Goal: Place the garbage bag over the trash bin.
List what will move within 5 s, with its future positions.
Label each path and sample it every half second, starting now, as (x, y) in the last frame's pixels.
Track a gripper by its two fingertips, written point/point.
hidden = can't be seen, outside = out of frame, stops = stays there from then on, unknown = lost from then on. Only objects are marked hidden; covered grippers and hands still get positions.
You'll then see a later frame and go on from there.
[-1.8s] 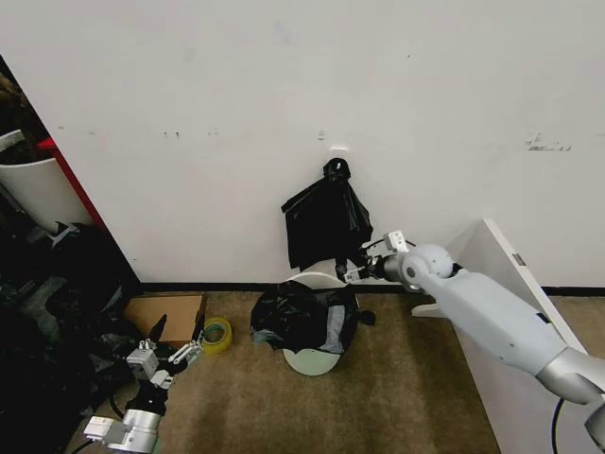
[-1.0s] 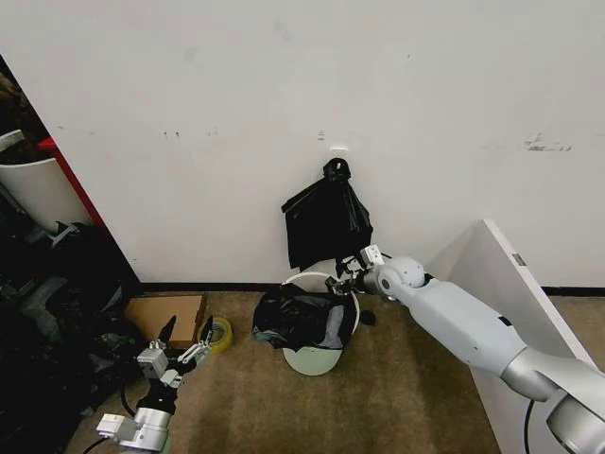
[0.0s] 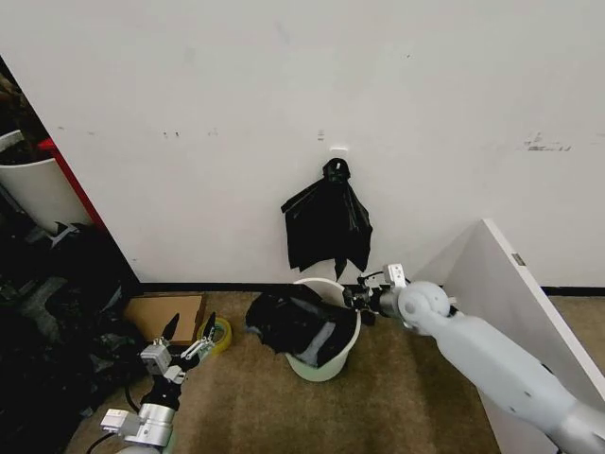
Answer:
black garbage bag: (302, 324) (291, 315) (304, 311) (305, 316) (305, 323) stops
pale green trash bin: (318, 329) (309, 326) (321, 326) (322, 332) (321, 338) stops
robot's left gripper: (178, 314)/(211, 313) (181, 311)/(213, 310) (182, 312)/(215, 312) (185, 316)/(218, 315) (190, 320)/(222, 319) (208, 333)/(239, 332) (229, 337)/(254, 328) (254, 337)/(272, 327) (260, 336)/(269, 330) (266, 332)/(266, 332) (264, 336)/(264, 336)
robot's right gripper: (348, 299)/(347, 299) (346, 302)/(345, 302) (362, 313)/(361, 313) (355, 329)/(355, 328) (356, 330)/(346, 325) (377, 320)/(348, 316) (365, 314)/(331, 313) (369, 314)/(334, 312) (370, 315)/(335, 313) (370, 316)/(335, 314) (342, 311)/(307, 327)

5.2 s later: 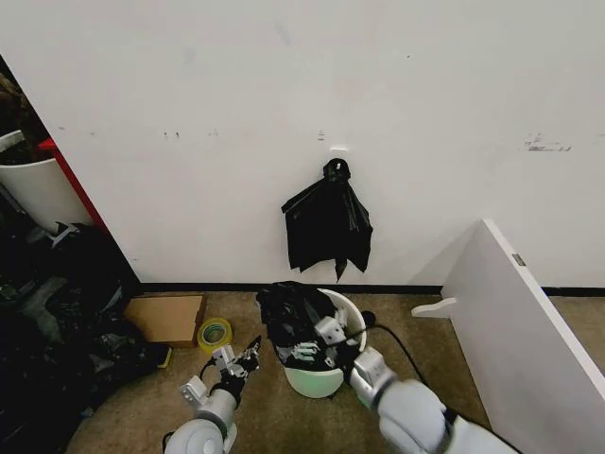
robot's left gripper: (260, 336)/(260, 336) (239, 344)/(251, 338) (233, 353)/(256, 341) (233, 352)/(257, 341) (234, 346)/(257, 336) (235, 349)/(259, 338) (236, 347)/(259, 337) (239, 343)/(262, 333) (261, 337)/(282, 327) (274, 332)/(283, 328) (277, 331)/(278, 331)
robot's right gripper: (318, 304)/(288, 329) (280, 313)/(257, 341) (272, 313)/(263, 324) (270, 318)/(269, 319) (277, 309)/(277, 309) (277, 310)/(267, 326) (276, 320)/(273, 324) (271, 313)/(271, 313) stops

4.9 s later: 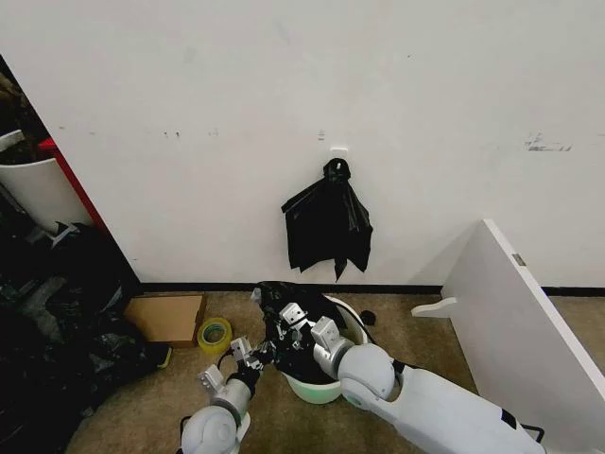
robot's left gripper: (277, 331)/(278, 330) (275, 329)/(277, 328) (265, 331)/(279, 325) (258, 329)/(271, 322) (265, 324)/(266, 324) (256, 325)/(256, 325) (253, 328)/(253, 328) (248, 332)/(248, 332) (242, 333)/(242, 333) (237, 331)/(243, 327) (206, 342)/(229, 333)
robot's right gripper: (271, 311)/(271, 311) (271, 312)/(271, 313) (269, 315)/(269, 315) (268, 315)/(268, 315) (270, 315)/(270, 315) (277, 299)/(277, 299) (301, 281)/(301, 281) (314, 269)/(313, 269) (314, 269)/(312, 270) (318, 273)/(301, 284) (329, 279)/(299, 298)

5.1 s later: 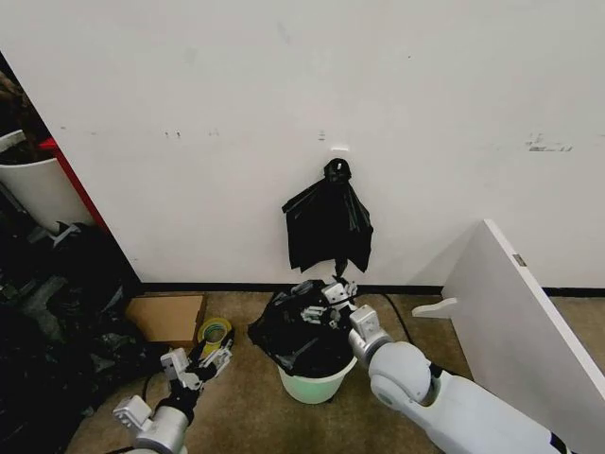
black garbage bag: (302, 331) (306, 330) (309, 330) (309, 330) (310, 331) (310, 334) (311, 335) (305, 328) (293, 316) (281, 305) (281, 311)
pale green trash bin: (315, 347) (315, 347) (315, 347) (315, 347) (315, 347) (315, 347) (315, 347) (309, 337) (298, 321) (288, 305) (288, 311)
robot's left gripper: (209, 339)/(236, 330) (268, 318)/(297, 315) (271, 328)/(297, 323) (265, 324)/(290, 319) (263, 324)/(286, 319) (264, 325)/(285, 319) (270, 331)/(290, 326) (268, 331)/(279, 329) (269, 325)/(270, 325) (248, 294)/(248, 294) (248, 297)/(248, 297)
robot's right gripper: (334, 275)/(303, 293) (361, 266)/(327, 280) (366, 269)/(333, 281) (361, 273)/(329, 285) (361, 274)/(329, 286) (359, 275)/(327, 287) (359, 276)/(326, 288) (355, 278)/(323, 290) (356, 280)/(322, 291) (355, 285)/(321, 299) (325, 286)/(292, 313)

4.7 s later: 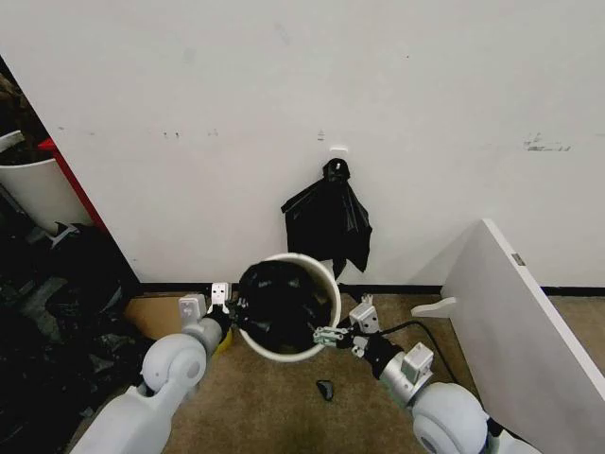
black garbage bag: (283, 307) (281, 313) (278, 318) (273, 320) (268, 322) (264, 321) (263, 316) (265, 319) (267, 322) stops
pale green trash bin: (288, 307) (288, 314) (287, 319) (280, 323) (273, 326) (269, 326) (268, 320) (271, 322) (273, 324) (274, 327) (269, 328)
robot's left gripper: (248, 292)/(249, 292) (249, 296)/(250, 296) (248, 295)/(248, 295) (247, 298)/(247, 298) (237, 294)/(238, 294) (230, 290)/(231, 290) (231, 288)/(232, 288) (234, 292)/(234, 292) stops
robot's right gripper: (339, 285)/(306, 308) (311, 294)/(284, 316) (300, 290)/(290, 296) (294, 294)/(294, 294) (323, 259)/(323, 259) (325, 269)/(322, 271) (313, 301)/(294, 325) (294, 304)/(269, 339) (282, 311)/(273, 324) (276, 313)/(276, 314) (296, 284)/(296, 284)

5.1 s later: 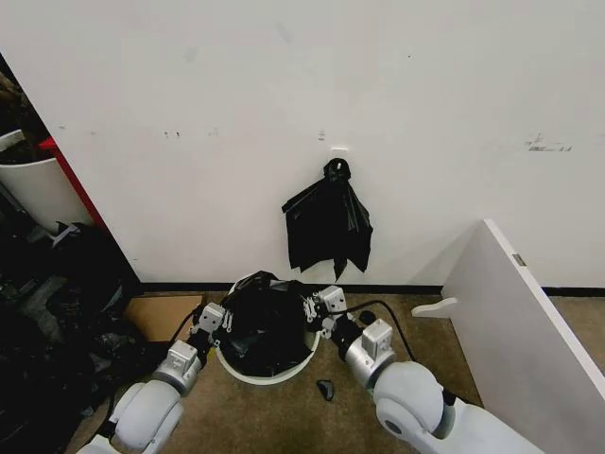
black garbage bag: (267, 324) (271, 322) (270, 319) (264, 305) (265, 301) (268, 308) stops
pale green trash bin: (268, 328) (268, 323) (265, 314) (263, 310) (267, 307) (268, 314) stops
robot's left gripper: (234, 292)/(234, 292) (238, 290)/(239, 290) (231, 279)/(232, 279) (222, 280)/(223, 280) (223, 280)/(223, 280) (227, 285)/(227, 285) stops
robot's right gripper: (298, 283)/(297, 283) (318, 277)/(318, 278) (331, 283)/(331, 283) (348, 277)/(337, 280) (336, 297)/(307, 312) (316, 296)/(283, 316) (313, 293)/(284, 310) (324, 291)/(291, 308) (313, 294)/(292, 305) (308, 297)/(301, 301) (305, 302)/(304, 302)

